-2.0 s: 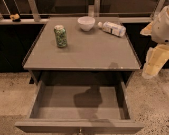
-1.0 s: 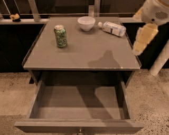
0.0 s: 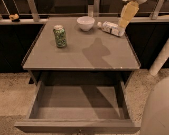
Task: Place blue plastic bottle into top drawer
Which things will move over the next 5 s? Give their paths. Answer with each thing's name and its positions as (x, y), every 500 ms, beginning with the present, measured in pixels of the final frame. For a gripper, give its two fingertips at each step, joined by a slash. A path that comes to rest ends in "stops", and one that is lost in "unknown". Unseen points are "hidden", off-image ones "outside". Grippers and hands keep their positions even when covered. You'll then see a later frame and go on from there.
robot gripper: (119, 31)/(122, 0) (121, 29)/(125, 0) (123, 28)/(127, 0) (122, 29)/(127, 1) (121, 32)/(126, 3) (118, 34)/(121, 6) (114, 36)/(117, 10) (112, 37)/(115, 11) (109, 37)/(113, 11) (114, 36)/(118, 10) (120, 36)/(125, 9)

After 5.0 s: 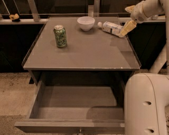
robot gripper: (120, 36)/(125, 9) (115, 38)/(119, 12) (112, 39)/(116, 13) (112, 40)/(116, 15) (111, 41)/(117, 17) (111, 43)/(117, 20) (111, 43)/(118, 21) (111, 39)/(116, 23) (111, 35)/(114, 25) stops

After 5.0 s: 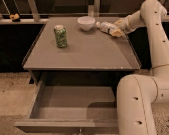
clear plastic bottle with blue label: (110, 29) (119, 24) (128, 20) (132, 15) (134, 13) (147, 1) (151, 0) (147, 4) (147, 14) (146, 26) (142, 44)
robot gripper: (111, 34)/(114, 24) (119, 30)/(124, 19) (128, 27)/(133, 15) (134, 23)/(139, 10) (136, 22)/(141, 8) (145, 11)/(154, 0) (147, 11)/(157, 0) (147, 15)/(155, 2) (151, 25)/(157, 7) (153, 39)/(158, 15) (151, 58)/(154, 32)

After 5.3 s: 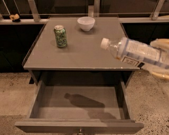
clear plastic bottle with blue label: (140, 55) (145, 61) (143, 75) (132, 94) (123, 96) (114, 90) (104, 88) (98, 90) (94, 95) (92, 100) (92, 100)
robot gripper: (149, 71)/(151, 43) (153, 77)/(157, 50) (149, 91)/(153, 66) (137, 107)/(140, 85) (127, 108)/(130, 88) (118, 100)/(120, 82) (109, 97)/(110, 81) (104, 98)/(104, 83) (100, 103)/(100, 88) (97, 107)/(98, 93) (97, 107)/(97, 93)

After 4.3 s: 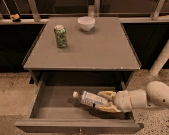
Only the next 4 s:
clear plastic bottle with blue label: (92, 100) (92, 100) (94, 100) (96, 99) (96, 98) (94, 99) (94, 100) (94, 101) (94, 106)
robot gripper: (97, 107)/(98, 94) (97, 107)/(98, 93) (98, 106)/(99, 92) (99, 104)/(100, 91) (98, 104)/(100, 90) (97, 104)/(99, 91) (97, 105)/(98, 92) (96, 107)/(98, 93) (97, 112)/(98, 95)

